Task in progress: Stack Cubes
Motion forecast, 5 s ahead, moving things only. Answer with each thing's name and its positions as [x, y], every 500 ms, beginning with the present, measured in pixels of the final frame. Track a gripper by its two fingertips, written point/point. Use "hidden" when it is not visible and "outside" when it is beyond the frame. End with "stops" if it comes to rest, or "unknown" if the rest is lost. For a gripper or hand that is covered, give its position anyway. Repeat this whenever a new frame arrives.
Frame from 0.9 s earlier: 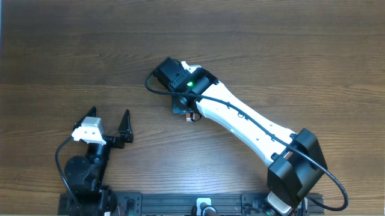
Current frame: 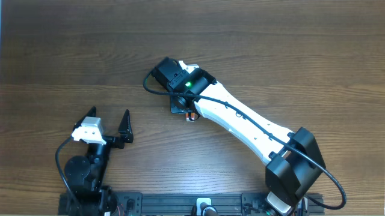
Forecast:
robot's right gripper: [186, 103]/[190, 102] [185, 104]/[190, 103] [185, 104]/[190, 103] [185, 101]/[189, 101] [186, 103]/[190, 103] [185, 104]/[191, 104] [174, 105]/[202, 103] [171, 78]/[203, 72] [252, 47]/[292, 48] [252, 98]/[286, 98] [261, 113]/[294, 114]

